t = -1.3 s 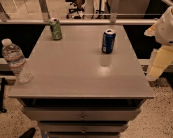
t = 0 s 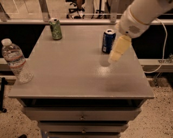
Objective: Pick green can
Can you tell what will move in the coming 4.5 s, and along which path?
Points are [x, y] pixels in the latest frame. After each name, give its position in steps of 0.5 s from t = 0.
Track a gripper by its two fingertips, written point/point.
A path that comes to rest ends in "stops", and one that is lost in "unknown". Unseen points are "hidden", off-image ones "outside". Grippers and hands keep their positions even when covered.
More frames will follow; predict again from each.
green can: [56, 29] [56, 29] [56, 29] [56, 29] [56, 29] [56, 29] [56, 29] [56, 29] [55, 29] [59, 24]
robot gripper: [111, 61]/[115, 27] [104, 58]/[109, 25] [96, 54]/[104, 23] [80, 49]/[89, 22] [67, 44]/[79, 22] [57, 38]/[70, 21] [49, 34]/[63, 21] [48, 32]/[60, 22] [50, 31]/[55, 26] [53, 26]/[58, 22]

